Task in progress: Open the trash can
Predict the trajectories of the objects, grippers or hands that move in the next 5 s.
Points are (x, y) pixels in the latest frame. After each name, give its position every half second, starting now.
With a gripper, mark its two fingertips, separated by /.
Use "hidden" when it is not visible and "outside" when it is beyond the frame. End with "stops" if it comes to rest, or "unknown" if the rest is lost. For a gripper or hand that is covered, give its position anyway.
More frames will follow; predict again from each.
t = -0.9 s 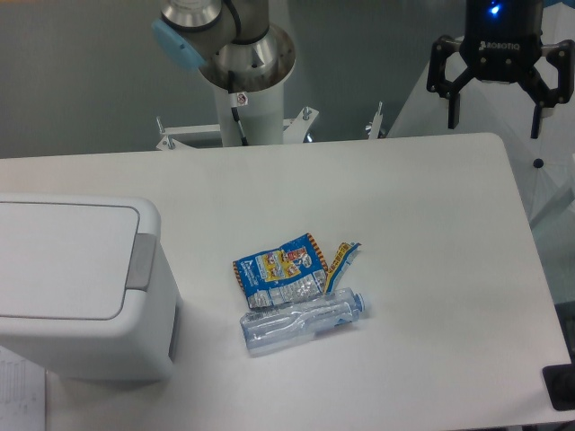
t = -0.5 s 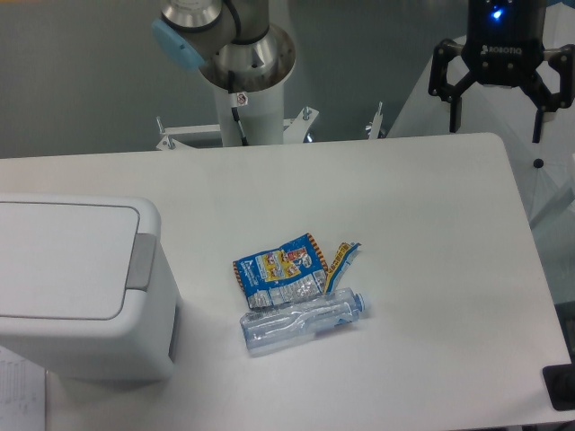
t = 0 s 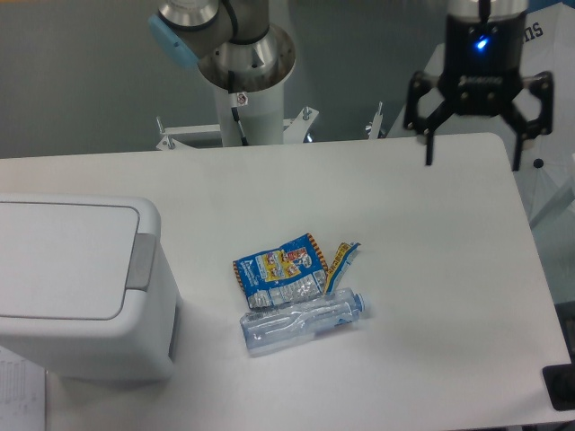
gripper: (512, 163)/(432, 160) (406, 205)/(332, 206) (323, 222)/(253, 227) (275, 236)/(206, 232) (244, 255)/(177, 246) (239, 264)/(175, 256) (231, 271)/(167, 262) (224, 277)/(161, 268) (223, 278)/(160, 269) (222, 280)/(159, 271) (222, 286)/(159, 280)

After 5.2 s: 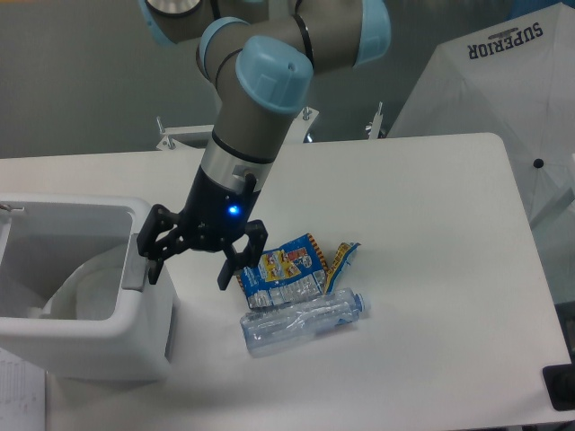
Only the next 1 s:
gripper: (222, 286)/(159, 280) (254, 279)/(187, 272) (372, 247)/(300, 248)

